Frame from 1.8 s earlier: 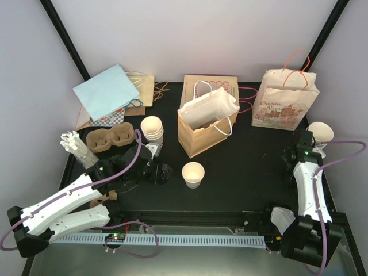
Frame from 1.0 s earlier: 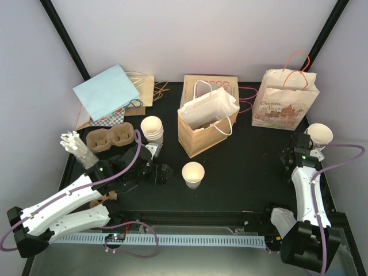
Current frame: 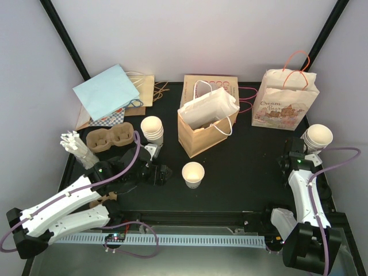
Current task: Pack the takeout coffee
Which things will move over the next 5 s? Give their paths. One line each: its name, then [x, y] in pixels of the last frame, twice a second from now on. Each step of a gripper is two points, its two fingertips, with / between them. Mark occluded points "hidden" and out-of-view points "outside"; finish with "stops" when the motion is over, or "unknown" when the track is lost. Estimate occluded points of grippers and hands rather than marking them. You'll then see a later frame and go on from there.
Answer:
robot's right gripper: [288, 161]/[301, 180] [278, 156]/[292, 172] [268, 157]/[281, 173] [276, 154]/[291, 171] [280, 152]/[297, 169] [281, 153]/[299, 169] [285, 153]/[299, 167] [286, 151]/[302, 166] [277, 147]/[294, 161] [270, 157]/[280, 165] [278, 159]/[285, 164]

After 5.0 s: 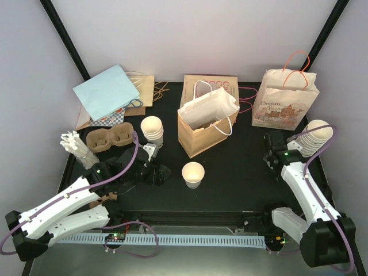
robot's right gripper: [278, 159]/[285, 164] [284, 156]/[290, 161] [285, 154]/[291, 159] [280, 153]/[286, 158] [268, 154]/[274, 158] [275, 153]/[282, 157] [279, 154]/[287, 159] [283, 155]/[291, 160] [287, 156]/[294, 161] [292, 156]/[298, 162] [294, 155]/[300, 161]

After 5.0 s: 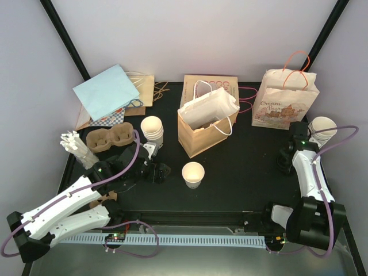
robot's right gripper: [293, 155]/[300, 162] [297, 153]/[302, 159] [296, 152]/[303, 160] [294, 155]/[302, 164] [302, 157]/[308, 166] [310, 165]/[310, 165] [311, 169]/[311, 169] [307, 171]/[307, 171] [310, 173]/[310, 173] [307, 172]/[307, 172] [307, 171]/[307, 171]

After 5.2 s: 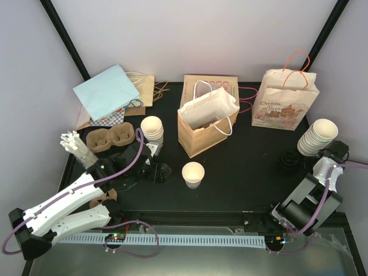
tall stack of paper cups: [316, 140] [316, 140] [315, 138] [315, 137] [315, 137] [314, 137] [313, 136] [311, 134] [309, 133] [309, 134] [309, 137]
stack of black lids: [288, 162] [288, 162] [288, 162] [288, 162] [287, 162] [286, 161] [283, 160] [278, 158] [275, 156] stops
robot's right gripper: [309, 172]/[309, 172] [314, 172]/[314, 172] [312, 172]/[312, 172] [309, 173]/[309, 173] [306, 172]/[306, 172] [301, 174]/[301, 174] [296, 174]/[296, 174] [291, 174]/[291, 174] [286, 170]/[286, 170] [287, 170]/[287, 170] [299, 166]/[299, 166]

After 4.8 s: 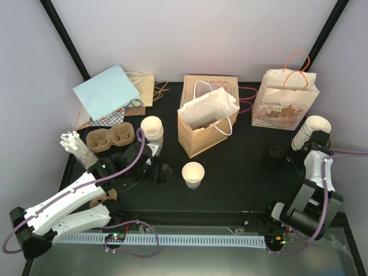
robot's right gripper: [295, 167]/[295, 167] [308, 170]/[308, 170] [318, 179]/[318, 179] [317, 186]/[317, 186] [324, 195]/[324, 195] [330, 200]/[330, 200] [332, 211]/[332, 211] [334, 212]/[334, 212] [329, 211]/[329, 211] [321, 206]/[321, 206] [319, 196]/[319, 196]

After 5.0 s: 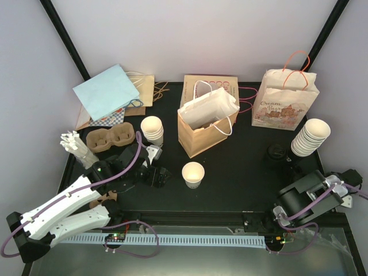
robot's left gripper: [154, 169]/[171, 176] [154, 170]/[171, 176] [154, 170]/[171, 176] [156, 169]/[173, 175] [158, 169]/[174, 175] [161, 168]/[177, 176] [160, 171]/[176, 178] stops
robot's right gripper: [319, 196]/[319, 196] [330, 196]/[330, 196] [334, 166]/[334, 166] [298, 157]/[298, 157] [265, 165]/[268, 166] [256, 165]/[276, 176] [260, 165]/[275, 176] [274, 175]/[274, 175] [283, 175]/[283, 175] [290, 176]/[290, 176] [287, 172]/[287, 172]

